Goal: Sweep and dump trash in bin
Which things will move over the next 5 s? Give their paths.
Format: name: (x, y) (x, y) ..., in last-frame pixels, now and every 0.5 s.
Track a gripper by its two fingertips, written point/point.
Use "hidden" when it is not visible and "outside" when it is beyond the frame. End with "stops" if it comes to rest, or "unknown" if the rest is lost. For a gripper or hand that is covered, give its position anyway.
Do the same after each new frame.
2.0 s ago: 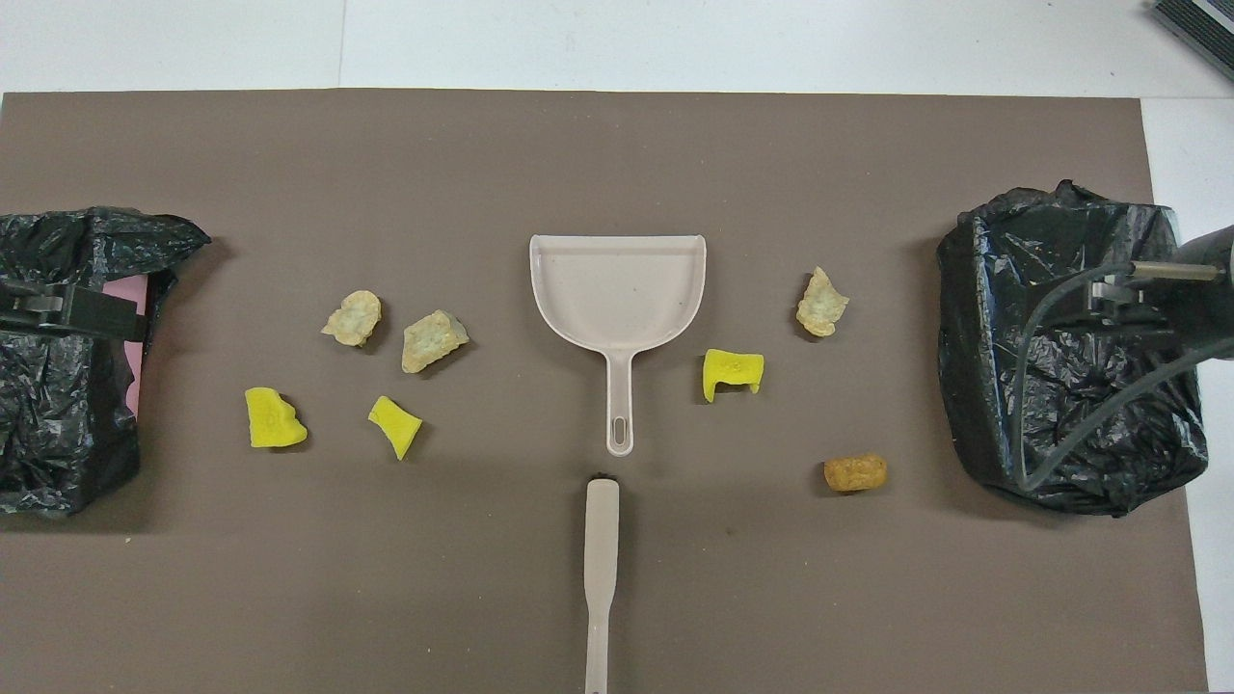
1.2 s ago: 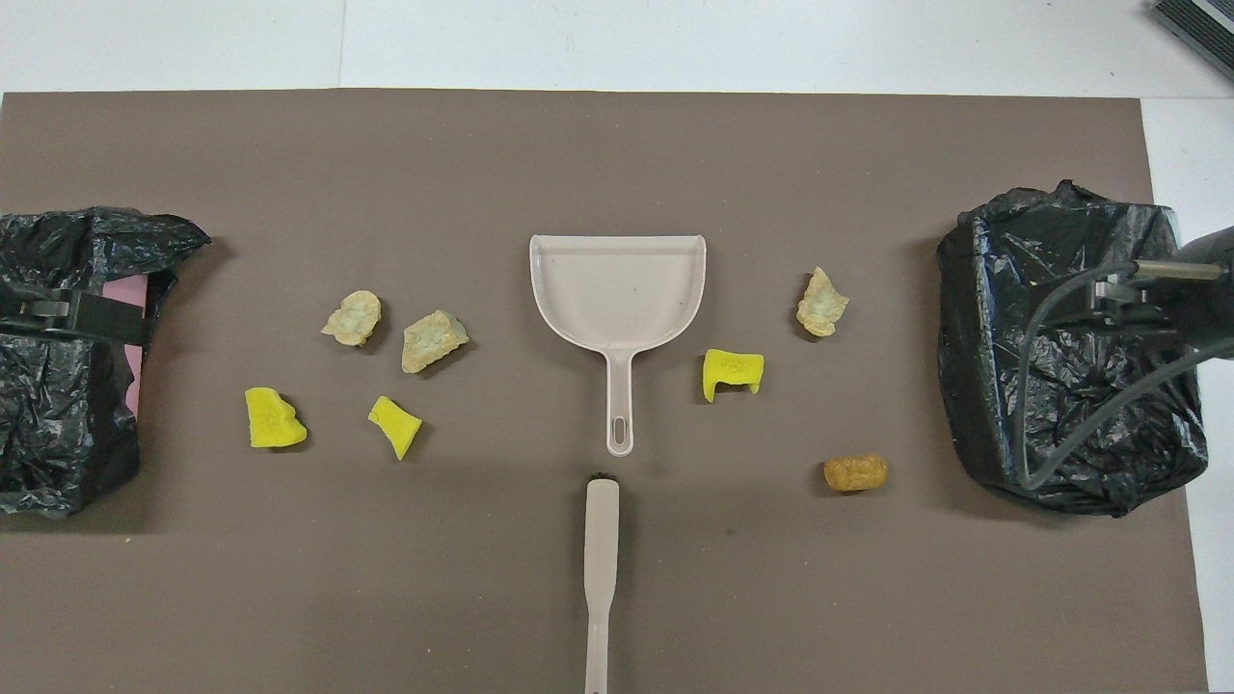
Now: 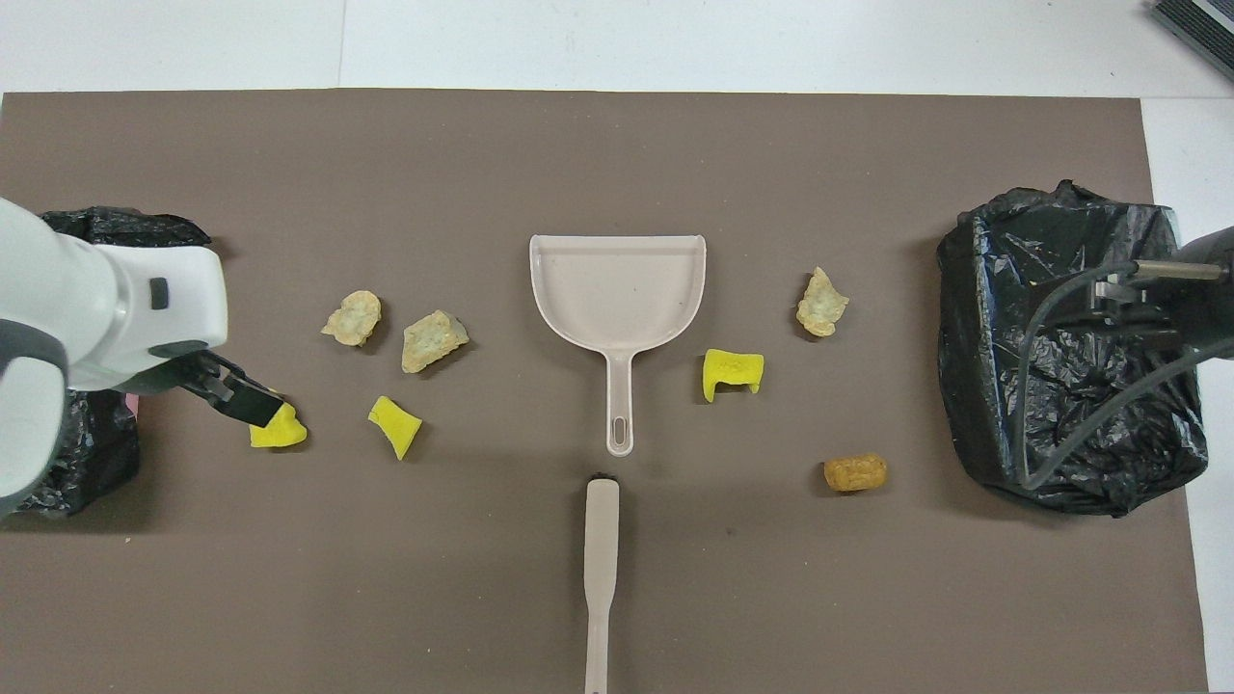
beige hand brush: (600, 588) (600, 588) (600, 588) (600, 588) (600, 588) (617, 590) (621, 590) (622, 594) (619, 589) (605, 580) (552, 554)
robot's left gripper: (352, 455)/(291, 397) (479, 535)/(421, 475) (599, 625)/(533, 581) (632, 681)/(561, 652) (636, 672)/(565, 654) (615, 655)/(591, 649) (611, 651)/(598, 648) (620, 653)/(590, 645) (615, 648)/(595, 643) (582, 619)/(561, 619) (534, 592)/(513, 596)
robot's right gripper: (1145, 335)/(1032, 322) (1145, 335)/(1032, 322) (1145, 335)/(1032, 322) (1145, 335)/(1032, 322) (1145, 335)/(1032, 322) (1151, 335)/(1038, 321) (1136, 321)/(1024, 308) (928, 286)/(833, 276) (748, 298)/(669, 287) (654, 341)/(580, 338) (651, 389)/(579, 389)

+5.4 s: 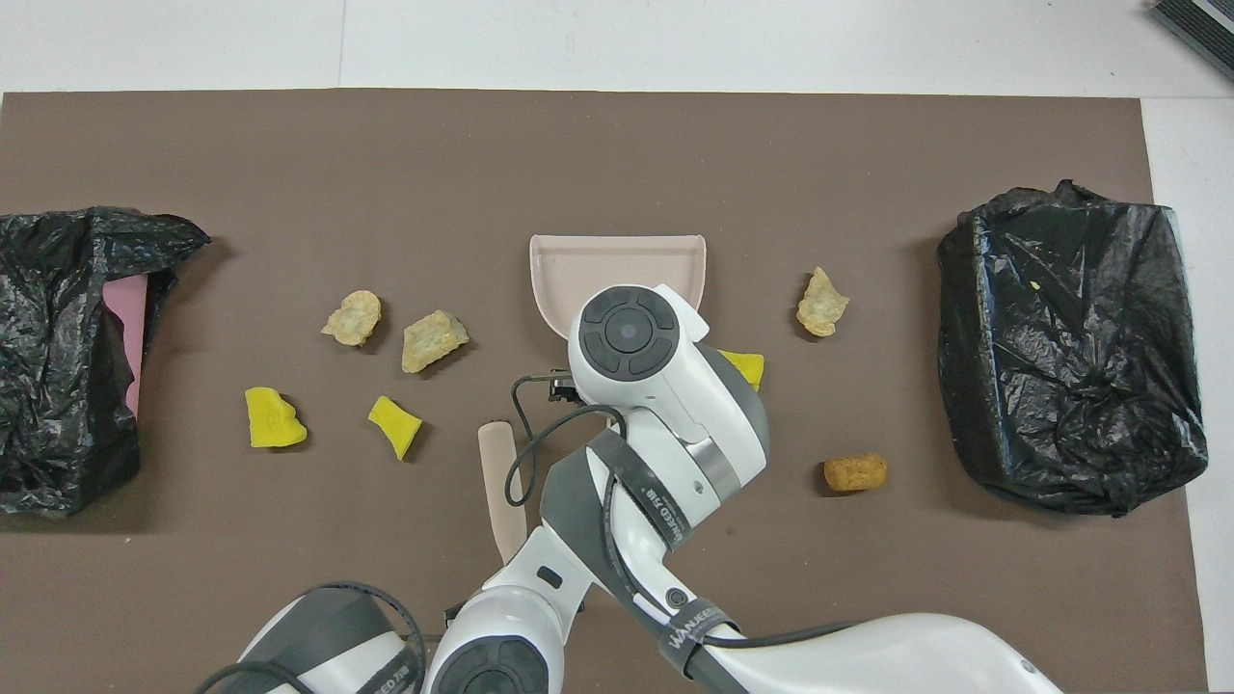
beige dustpan: (617, 312) (617, 312) (612, 307) (619, 267) (606, 311) (626, 344) (638, 378) (638, 383) (635, 392) stops
beige hand brush: (511, 534) (359, 487) (225, 461) (242, 459) (367, 434) (392, 408) (336, 357) (321, 325) (309, 270) (304, 224) (371, 302)
small beige food chunk: (353, 318) (353, 318) (353, 318) (353, 318) (370, 307) (389, 279) (375, 248) (368, 228) (368, 219) (374, 214) (440, 263)
large beige food chunk: (434, 341) (434, 341) (434, 341) (434, 341) (434, 341) (454, 321) stops
yellow sponge scrap: (274, 418) (274, 418) (274, 418) (281, 415) (398, 388) (433, 373) (400, 355) stops
small yellow sponge scrap: (395, 426) (395, 426) (395, 426) (395, 426) (427, 430) (449, 426) stops
robot's left gripper: (486, 563)/(464, 570) (388, 523)/(367, 533) (248, 495)/(227, 506) (279, 495)/(258, 502) (399, 471)/(379, 477) (415, 447)/(395, 452) (347, 400)/(326, 401) (320, 340)/(299, 338) (285, 279)/(264, 273) (308, 283)/(289, 276) (360, 349)/(342, 341)
robot's right gripper: (653, 405)/(585, 406) (637, 403)/(596, 404) (626, 400)/(603, 400) (660, 371)/(635, 378) (708, 361)/(695, 382) (734, 346)/(731, 370) (741, 359)/(742, 383) (738, 371)/(740, 395) stops

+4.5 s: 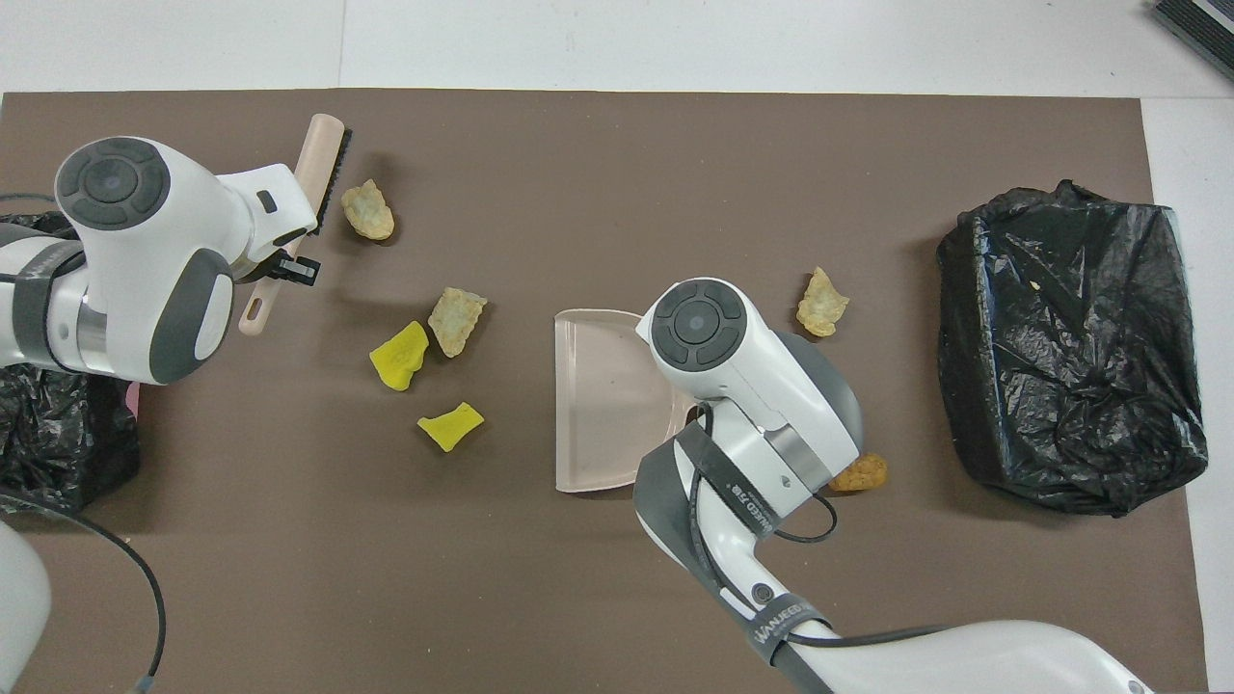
beige hand brush: (299, 218) (364, 294) (444, 386) (501, 419) (521, 438) (409, 507) (448, 505) (533, 504) (569, 505) (550, 528) (543, 545)
small beige food chunk: (368, 210) (433, 256) (518, 338) (579, 369) (615, 387) (615, 387) (613, 389) (632, 383) stops
large beige food chunk: (455, 320) (455, 320) (508, 385) (582, 423) (627, 445) (627, 445) (625, 447) (639, 443) stops
yellow sponge scrap: (399, 355) (399, 355) (449, 406) hidden hidden (478, 422) (487, 415) (569, 408) (604, 405) (594, 405) (590, 405)
small yellow sponge scrap: (449, 426) (449, 426) (459, 439) hidden hidden (463, 459) (479, 451) (564, 450) (600, 449) (589, 453) (584, 455)
robot's left gripper: (305, 278)/(286, 272) (355, 343)/(337, 335) (437, 436)/(419, 429) (572, 497)/(553, 494) (517, 491)/(496, 494) (429, 549)/(408, 554) (476, 547)/(457, 553) (573, 545)/(554, 547) (590, 547)/(570, 550) (564, 573)/(544, 578) (570, 619)/(550, 625)

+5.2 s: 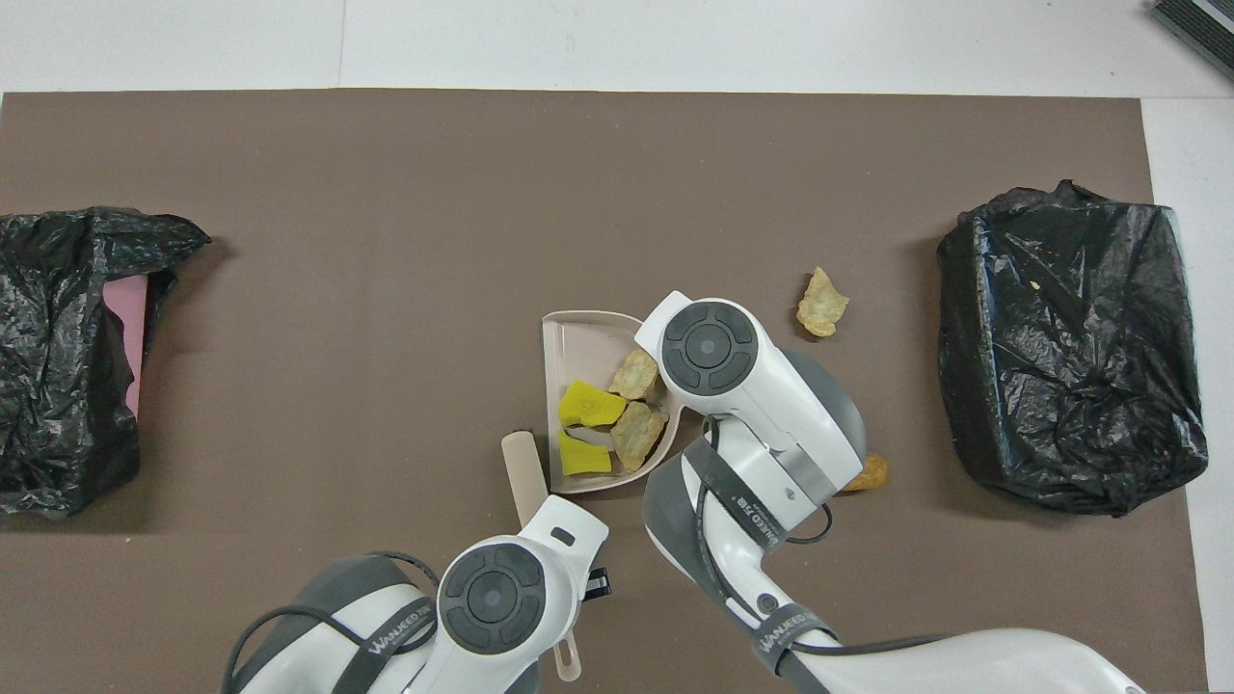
beige dustpan: (621, 399) (801, 320) (888, 323) (1000, 329) (1119, 340) (1154, 357) (1172, 366) (1146, 350) (1075, 322) (832, 215) (668, 183)
beige hand brush: (544, 547) (557, 576) stops
small beige food chunk: (634, 374) (818, 293) (902, 296) (1006, 302) (1112, 311) (1061, 330) (1043, 324) (1043, 324) (1043, 324) hidden (1043, 324)
large beige food chunk: (638, 434) (818, 365) (899, 370) (1003, 378) (1110, 389) (1099, 410) (1076, 416) hidden hidden (1087, 418) (1087, 418)
yellow sponge scrap: (590, 405) (766, 326) (846, 330) (945, 338) (1045, 351) (1042, 364) (1053, 362) (1053, 362) (1053, 362) hidden (1053, 362)
small yellow sponge scrap: (584, 455) (764, 386) (846, 392) (944, 401) (1042, 411) (1036, 420) stops
robot's left gripper: (570, 629)/(550, 635) (574, 626)/(554, 631) (599, 613)/(549, 623) (575, 551)/(499, 578) (500, 482)/(418, 507) (385, 407)/(300, 415) (339, 372)/(252, 375) (239, 338)/(150, 339) (165, 330)/(61, 328) (167, 336)/(63, 334) (164, 341)/(60, 329)
robot's right gripper: (767, 344)/(767, 368) (935, 303)/(937, 330) (1162, 314)/(1163, 342) outside outside outside outside outside (1159, 293)/(1146, 326) (896, 281)/(870, 300) (710, 290)/(684, 297)

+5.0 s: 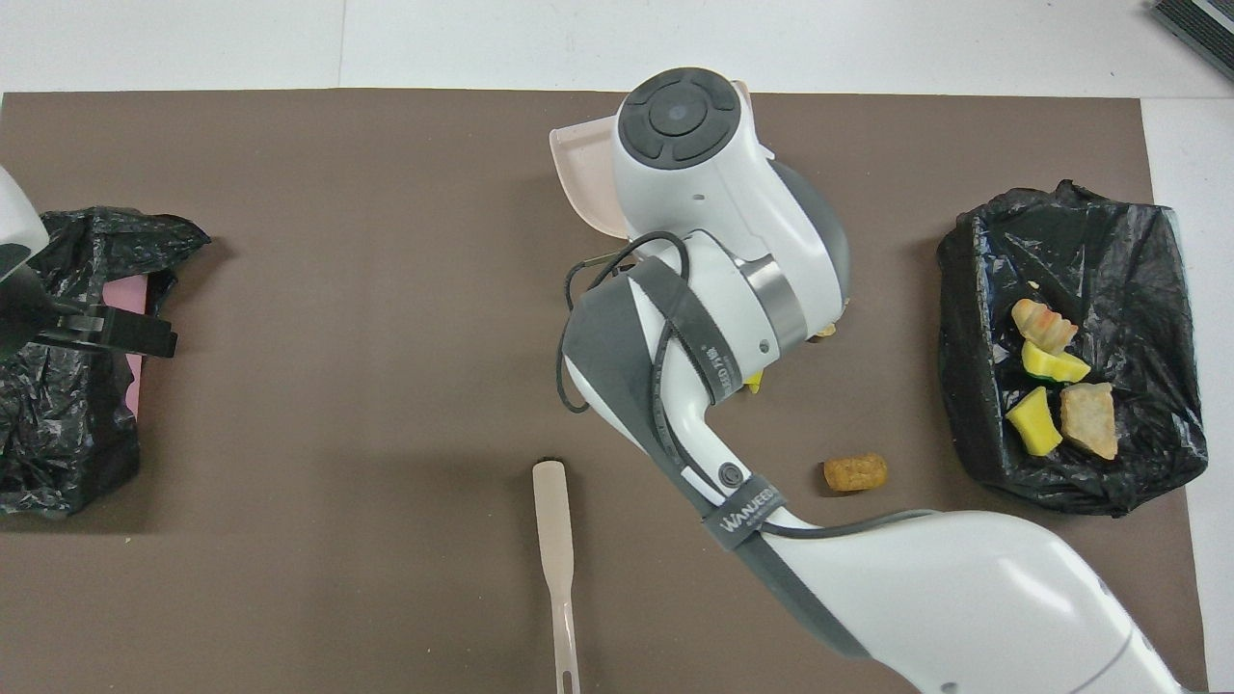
beige dustpan: (657, 181) (583, 225) (552, 247) (544, 245) (546, 258) (546, 258) (546, 258) (546, 258) (547, 258) (562, 256) (561, 255)
robot's left gripper: (164, 341)/(59, 329) (163, 342)/(58, 329) (171, 325)/(69, 313) (180, 318)/(79, 306) (189, 314)/(90, 300) (271, 299)/(182, 282) (389, 304)/(314, 282) (520, 314)/(449, 298) (574, 329)/(515, 323) (564, 335)/(540, 333) (563, 333)/(539, 332)
robot's right gripper: (700, 291)/(674, 297) (590, 322)/(566, 323) (555, 336)/(532, 336) (556, 337)/(530, 337) (558, 336)/(516, 337) (575, 430)/(517, 436) (594, 589)/(537, 603) (593, 630)/(541, 644) (590, 641)/(542, 654) (574, 657)/(552, 662) (596, 662)/(574, 665)

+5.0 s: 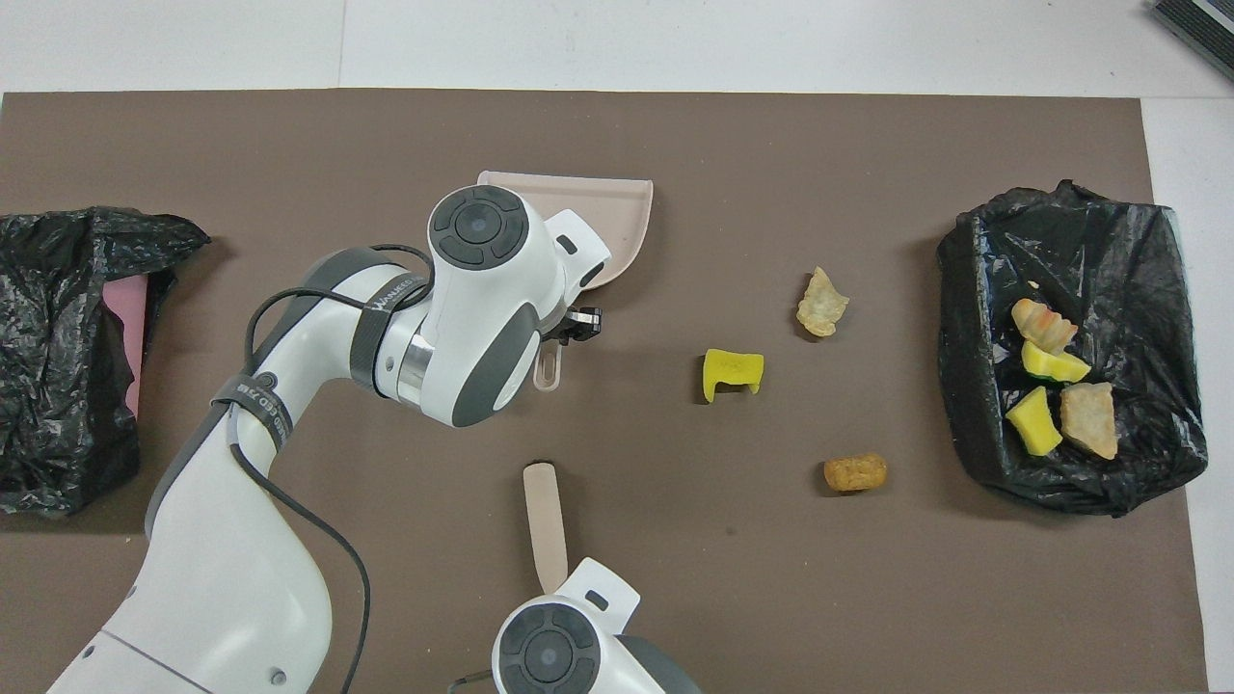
beige dustpan: (561, 254) (542, 245) (511, 233) (508, 280) (526, 390) (569, 416) (589, 418) (593, 417) (594, 416) (598, 413) (600, 407)
beige hand brush: (553, 574) (708, 560) (831, 555) (869, 544) (872, 527) (819, 467) (779, 402) (719, 438) (684, 452) (773, 374) (859, 307)
notched yellow sponge scrap: (733, 372) (733, 372) (733, 372) (733, 372) (733, 372) (733, 372) (707, 359) (620, 375) (600, 383) (606, 381) (609, 373)
pointed beige food chunk: (821, 303) (821, 303) (821, 303) (821, 303) (821, 303) (821, 303) (812, 277) (813, 282) (814, 283) hidden (814, 283)
brown nugget: (854, 472) (854, 472) (854, 472) (850, 470) (841, 465) (794, 427) (750, 374) (685, 390) (645, 409) (646, 408) (650, 398)
robot's left gripper: (563, 333)/(539, 332) (538, 317)/(514, 315) (439, 316)/(418, 301) (349, 368)/(339, 344) (410, 414)/(407, 387) (467, 437)/(464, 410) (491, 445)/(487, 419) (497, 448)/(491, 423) (501, 450)/(494, 425) (508, 451)/(501, 426) (515, 444)/(507, 420)
robot's right gripper: (601, 663)/(578, 665) (740, 647)/(716, 642) (846, 638)/(823, 628) (886, 627)/(863, 617) (860, 608)/(838, 599) (808, 544)/(788, 538) (767, 479)/(747, 474) (737, 511)/(717, 512) (709, 549)/(688, 554) (789, 459)/(767, 462) (891, 377)/(870, 380)

